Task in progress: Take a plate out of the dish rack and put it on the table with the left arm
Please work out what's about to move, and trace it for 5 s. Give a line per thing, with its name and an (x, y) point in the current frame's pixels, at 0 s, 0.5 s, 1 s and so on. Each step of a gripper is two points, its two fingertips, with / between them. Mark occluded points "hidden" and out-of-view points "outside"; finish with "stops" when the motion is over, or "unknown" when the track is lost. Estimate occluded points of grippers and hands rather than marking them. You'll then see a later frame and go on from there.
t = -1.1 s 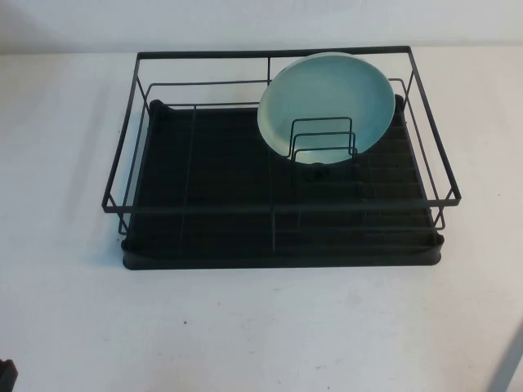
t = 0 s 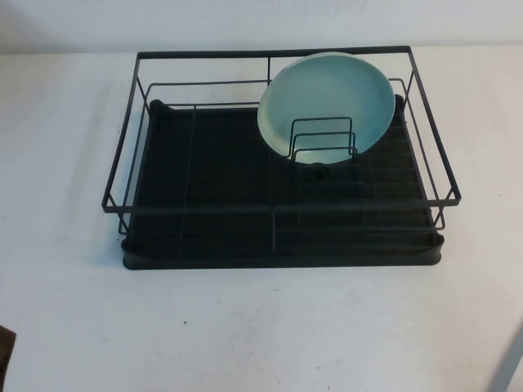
light teal plate: (326, 108) (326, 108) (326, 108) (326, 108) (326, 108) (326, 108) (325, 106) (338, 73) (311, 126) (273, 203) (270, 266)
robot's left gripper: (4, 333)/(4, 333) (0, 262)/(0, 262) (99, 57)/(99, 57) outside/(239, 20) (292, 6)/(312, 47) (297, 30)/(319, 65) (307, 46)/(324, 65) (318, 34)/(320, 38) outside (230, 93)/(232, 94) (211, 276)/(214, 276)

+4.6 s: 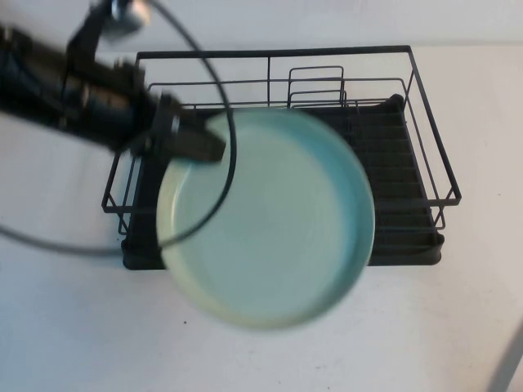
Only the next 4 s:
light teal plate: (266, 218) (271, 278) (276, 338) (276, 349) (282, 361) stops
robot's left gripper: (224, 145)/(227, 146) (214, 276)/(217, 276) (233, 298)/(235, 298) (233, 301)/(242, 304) (214, 281)/(227, 285) (154, 228)/(155, 229) (34, 261)/(34, 262) outside outside

